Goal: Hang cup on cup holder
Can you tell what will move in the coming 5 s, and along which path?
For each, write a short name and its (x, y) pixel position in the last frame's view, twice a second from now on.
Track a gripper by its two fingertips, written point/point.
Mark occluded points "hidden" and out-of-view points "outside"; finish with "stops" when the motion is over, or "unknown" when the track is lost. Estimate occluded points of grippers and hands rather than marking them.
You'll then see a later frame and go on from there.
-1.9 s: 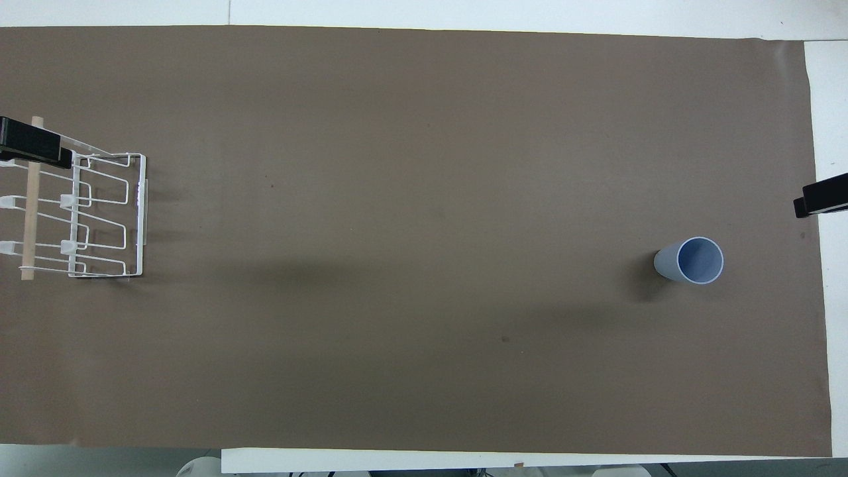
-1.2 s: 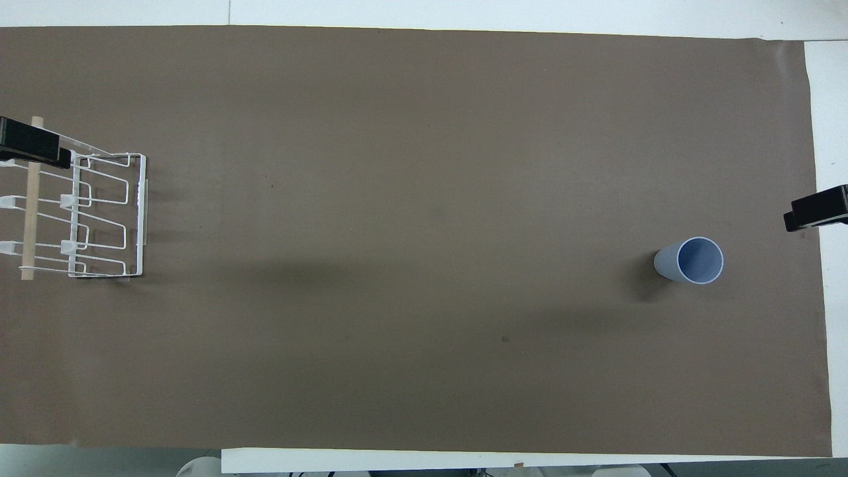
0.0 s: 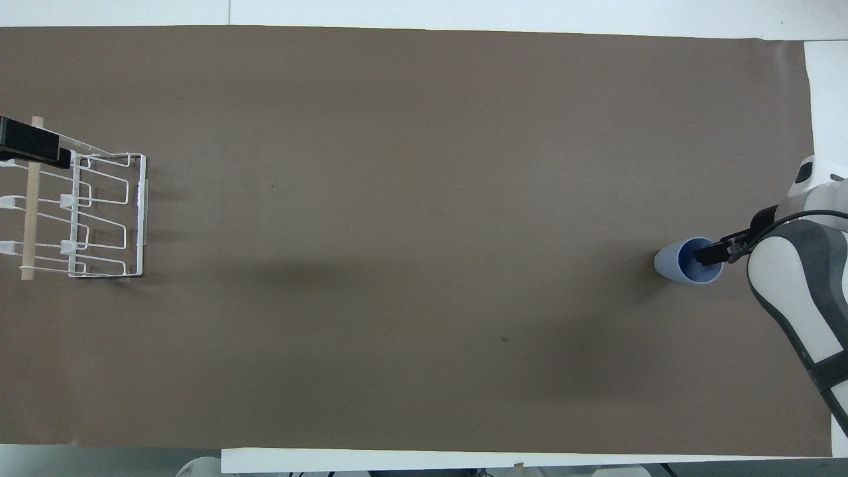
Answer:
light blue cup: (689, 261) (688, 260) (653, 243) (585, 211) (446, 177) (352, 181) (349, 178) (344, 179) stops
robot's left gripper: (59, 157)/outside (59, 157)/outside (62, 161)/outside (64, 156)/outside (109, 120)/(55, 164) (160, 105)/(142, 181) (229, 112)/(225, 195) (290, 132)/(286, 216) (304, 136)/(300, 215) (308, 149)/(305, 204) (309, 149)/(306, 204)
robot's right gripper: (744, 238)/(698, 255) (715, 245)/(689, 259) (688, 248)/(686, 249) (599, 216)/(598, 216) (458, 197)/(458, 195) (361, 207)/(361, 205) (363, 205)/(363, 202) (359, 207)/(359, 204) (353, 211)/(353, 208) (352, 211)/(353, 208) (355, 215)/(355, 198)

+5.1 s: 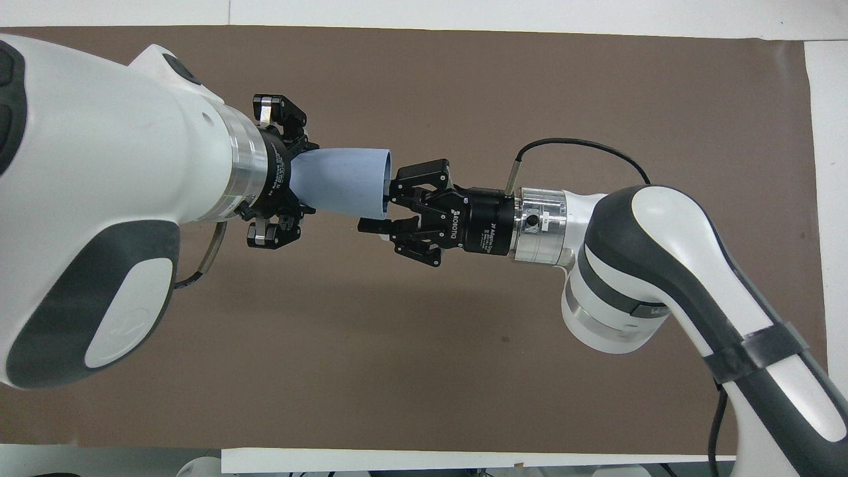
light blue cup: (339, 183) (297, 157) (203, 171) hidden (16, 90) (35, 104) (43, 118) (53, 129) hidden hidden (94, 168)
robot's left gripper: (308, 149)/(306, 203) (269, 126)/(269, 181) (162, 133)/(147, 182) (51, 109)/(23, 150) (8, 70)/outside (31, 81)/(2, 115) (34, 93)/(9, 127) (48, 104)/(24, 138) (73, 91)/(41, 138) (81, 72)/(41, 120) (109, 112)/(49, 147)
robot's right gripper: (357, 220)/(356, 195) (443, 238)/(422, 194) (634, 223)/(586, 208) (757, 198)/(690, 192) outside/(770, 195) (841, 204)/(762, 203) stops

